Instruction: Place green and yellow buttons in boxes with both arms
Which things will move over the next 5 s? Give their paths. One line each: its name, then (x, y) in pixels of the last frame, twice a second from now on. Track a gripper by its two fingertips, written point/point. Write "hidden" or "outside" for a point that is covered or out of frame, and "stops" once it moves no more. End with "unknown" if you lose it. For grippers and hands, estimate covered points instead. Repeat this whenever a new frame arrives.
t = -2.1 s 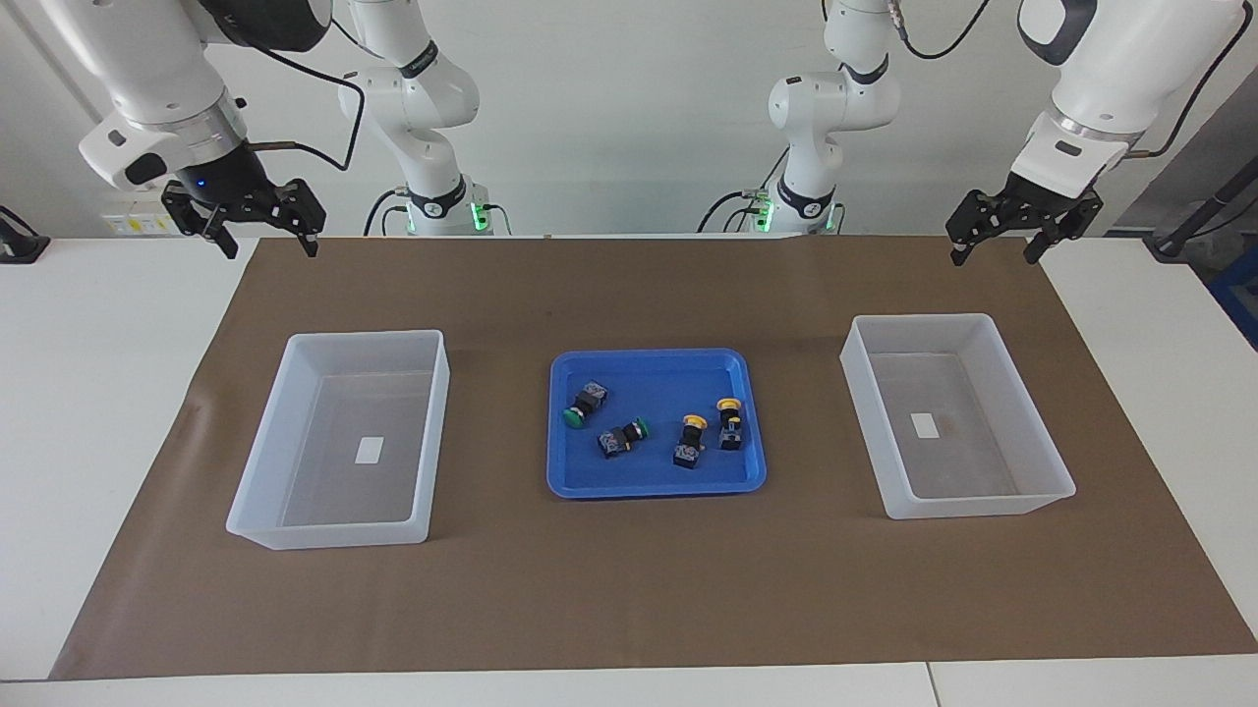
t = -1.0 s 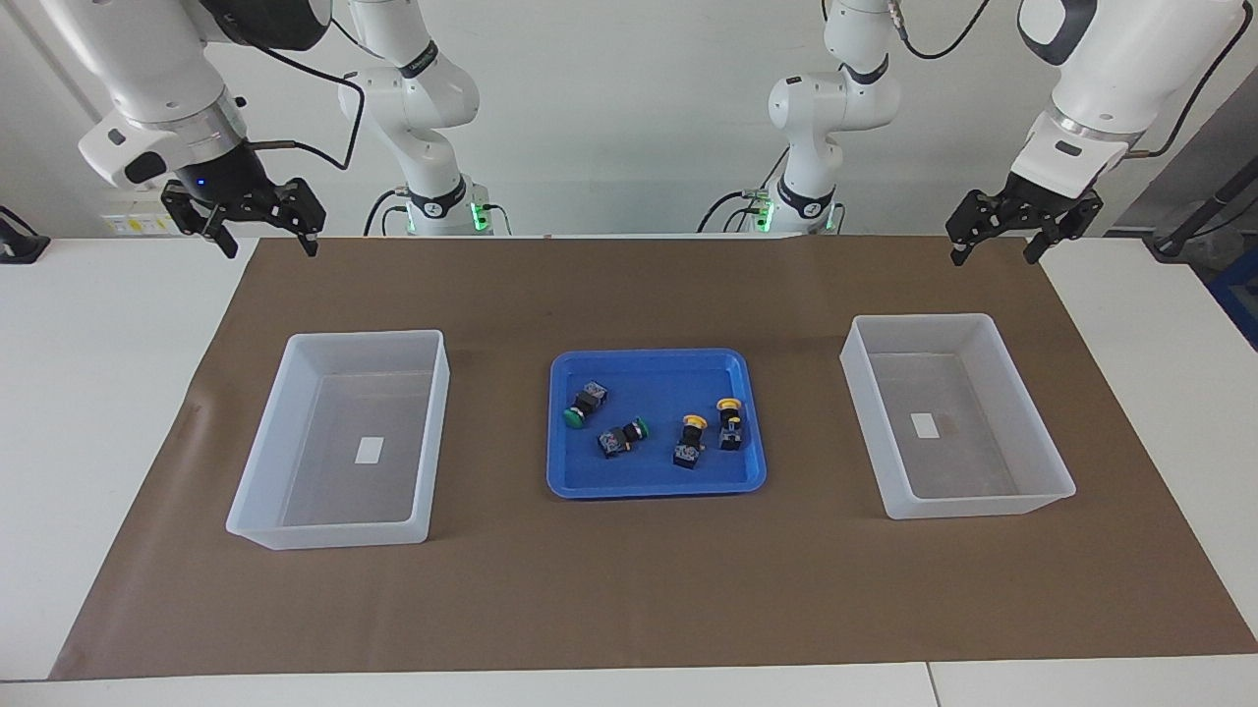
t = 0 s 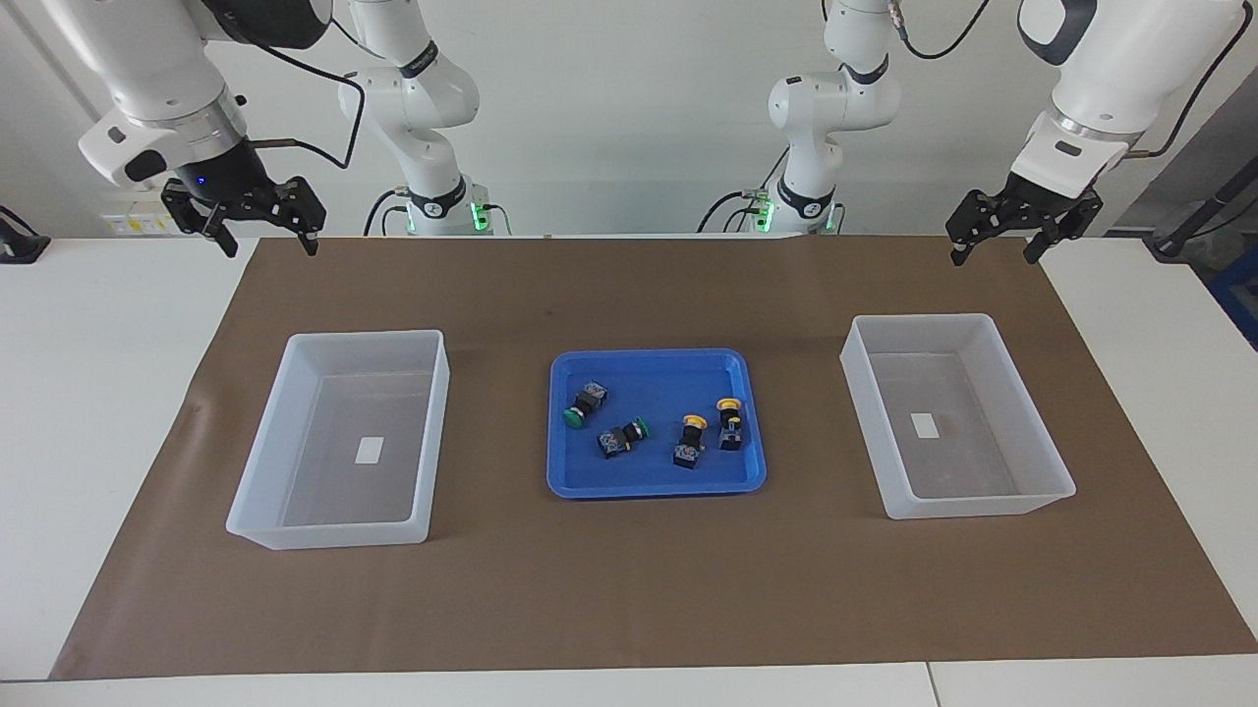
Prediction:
green push button: (584, 405) (584, 405) (584, 405) (584, 405) (584, 405) (584, 405) (584, 405) (584, 405) (581, 402) (529, 376) (399, 379)
yellow push button: (729, 422) (729, 422) (729, 422) (729, 422) (729, 422) (729, 422) (728, 422) (725, 420) (750, 417) (859, 408) (969, 417)
robot's left gripper: (962, 259)/(1030, 257) (958, 259)/(1026, 257) (867, 298)/(934, 303) (763, 359)/(823, 365) (736, 399)/(791, 404) (725, 429)/(767, 433) (711, 436)/(750, 439) (711, 434)/(731, 436) (731, 430)/(750, 430) (853, 421)/(872, 417) (995, 426)/(1015, 422)
robot's right gripper: (236, 251)/(310, 250) (251, 247)/(321, 255) (335, 261)/(395, 278) (473, 371)/(527, 391) (544, 396)/(590, 418) (568, 391)/(610, 415) (571, 388)/(612, 411) (578, 397)/(608, 414) (580, 402)/(599, 413) (534, 358)/(553, 371) (380, 369)/(401, 380)

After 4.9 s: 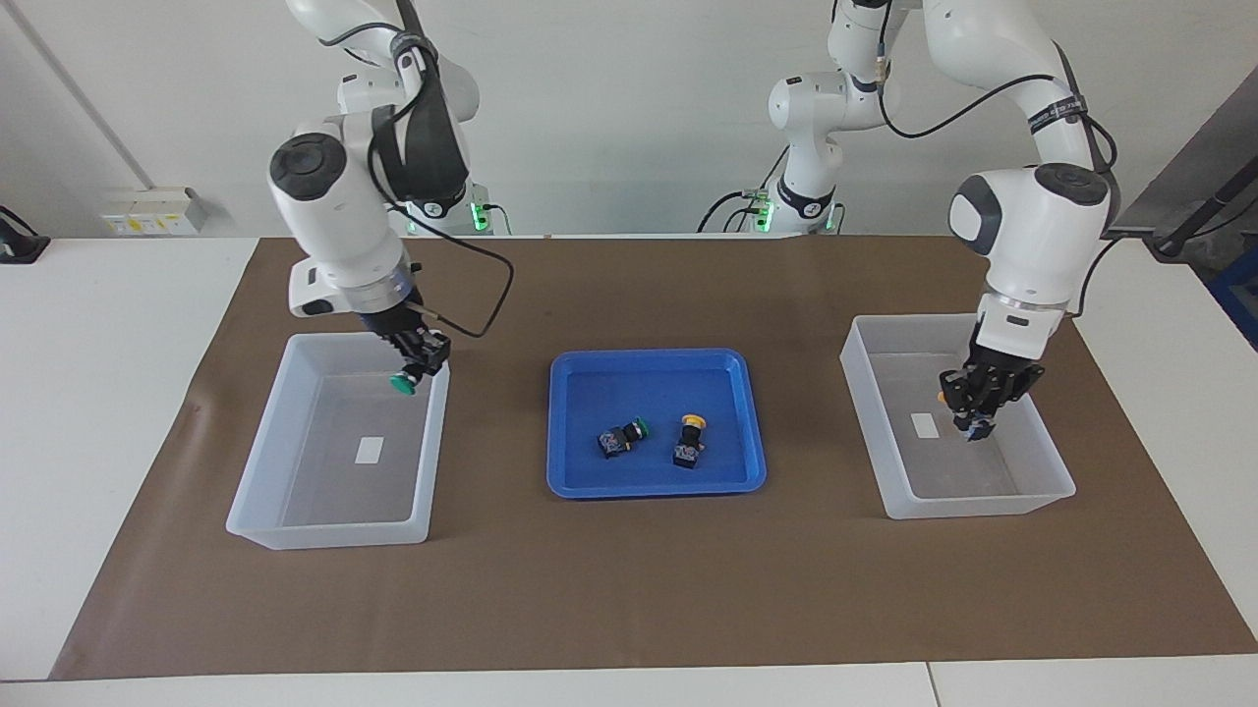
green push button: (415, 369) (339, 414) (342, 430) (347, 432) stops
yellow push button: (965, 414) (981, 429) (960, 444) stops
yellow push button: (690, 440) (690, 440) (690, 440) (690, 440) (690, 440) (690, 440) (691, 440) (693, 440) (765, 422) (885, 416) (966, 427)
robot's left gripper: (969, 426)/(988, 422) (982, 442)/(1001, 438) (959, 455)/(987, 450) (954, 444)/(1010, 436) (850, 415)/(912, 418) (729, 422)/(784, 427) (672, 446)/(716, 452) (679, 451)/(702, 454) (734, 440)/(758, 439) (871, 425)/(894, 419) (991, 433)/(1015, 427)
robot's right gripper: (411, 359)/(432, 371) (329, 406)/(350, 414) (340, 419)/(360, 428) (319, 413)/(366, 431) (374, 396)/(425, 416) (508, 399)/(544, 431) (576, 417)/(600, 455) (592, 416)/(613, 454) (594, 419)/(613, 458) (613, 423)/(629, 455) (617, 433)/(626, 450)

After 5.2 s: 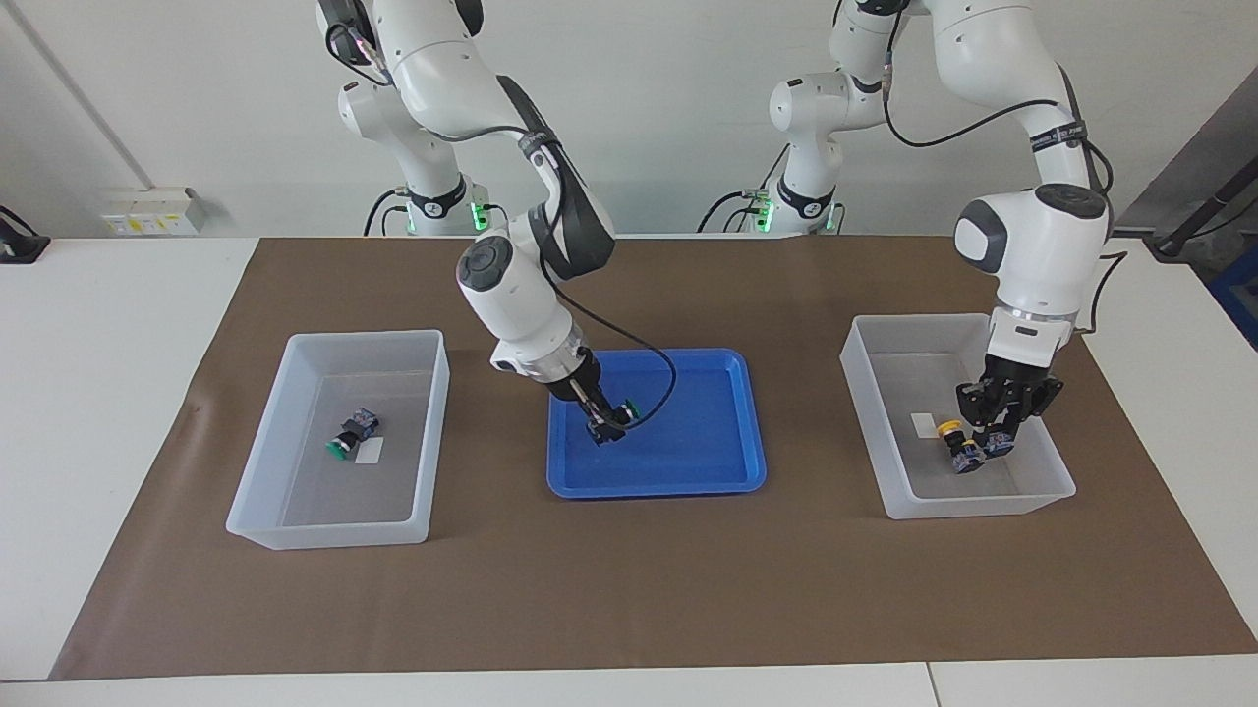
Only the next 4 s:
green push button: (613, 422) (505, 405) (390, 412) (376, 421) (386, 429) stops
yellow push button: (989, 432) (945, 454) stops
robot's left gripper: (985, 441)/(1010, 437) (937, 467)/(965, 463) (932, 443)/(988, 438) (939, 377)/(1002, 375) (937, 310)/(1006, 310) (942, 286)/(1011, 287) stops
robot's right gripper: (609, 421)/(619, 438) (496, 402)/(512, 417) (382, 410)/(406, 418) (369, 419)/(392, 424) (382, 427)/(404, 432) (364, 421)/(411, 432) (312, 392)/(370, 404) (292, 323)/(356, 335) (262, 248)/(329, 260)

